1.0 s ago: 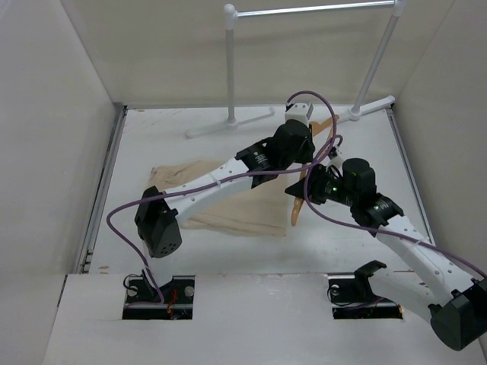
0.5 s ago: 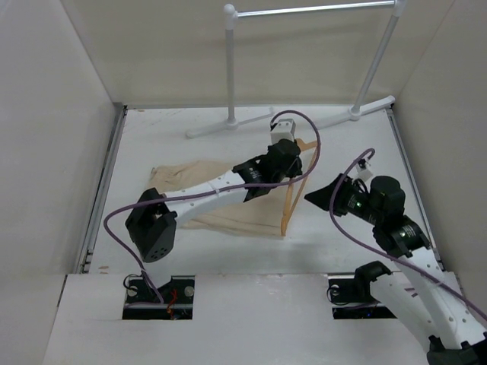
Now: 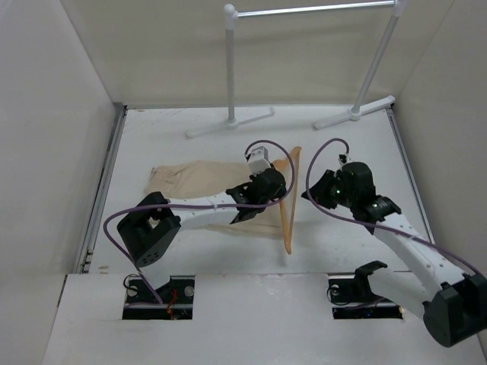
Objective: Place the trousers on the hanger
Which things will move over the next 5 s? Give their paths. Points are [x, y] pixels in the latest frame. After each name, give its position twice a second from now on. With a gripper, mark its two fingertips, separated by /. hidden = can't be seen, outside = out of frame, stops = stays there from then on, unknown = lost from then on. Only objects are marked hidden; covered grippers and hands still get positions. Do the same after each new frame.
wooden hanger: [288, 195] [287, 196] [283, 196] [269, 193] [234, 188] [234, 190] [243, 182] [259, 159] [273, 140] [275, 148] [274, 150]
folded beige trousers: [218, 198] [218, 198] [219, 198] [227, 197] [248, 193] [250, 194] [255, 191] [267, 182] [278, 176] [277, 182] [277, 186]
robot's left gripper: [281, 182]/[284, 181] [279, 190]/[282, 189] [277, 190]/[280, 189] [262, 188]/[265, 186] [228, 182]/[231, 181] [231, 185]/[234, 184] [242, 169]/[246, 168] [256, 128]/[261, 127] [272, 121]/[277, 121] [276, 126]/[280, 126] [264, 123]/[279, 123]
robot's right gripper: [302, 195]/[303, 195] [285, 198]/[292, 201] [278, 195]/[286, 198] [291, 186]/[291, 186] [310, 181]/[310, 181] [310, 186]/[310, 186] [304, 182]/[316, 193] [312, 154]/[326, 158] [252, 163]/[267, 160] [239, 165]/[251, 163] [240, 169]/[245, 170]

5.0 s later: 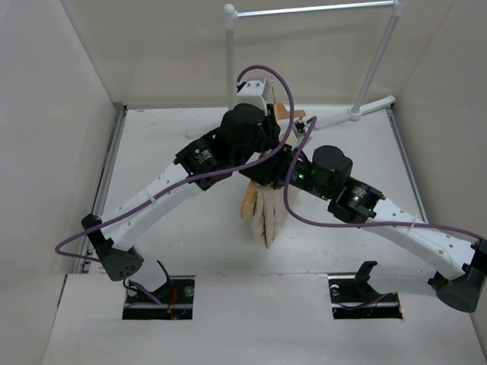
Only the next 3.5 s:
wooden hanger: [273, 151] [281, 145] [316, 79] [319, 55] [328, 56] [332, 58] [333, 56] [333, 53]
folded beige trousers: [277, 186] [277, 183] [308, 127] [308, 103] [317, 102] [322, 101] [324, 97] [327, 92]
robot's left gripper: [270, 127]/[279, 127] [212, 96]/[245, 89] [186, 153]/[213, 141] [186, 175]/[210, 162] [187, 175]/[211, 162] [183, 174]/[206, 160] [178, 171]/[201, 155] [199, 184]/[224, 172]
robot's right gripper: [240, 168]/[245, 169] [251, 156]/[256, 157] [282, 85]/[287, 89] [287, 59]/[291, 65] [298, 65]/[302, 70] [296, 60]/[308, 75] [322, 80]/[336, 94] [335, 178]/[351, 194]

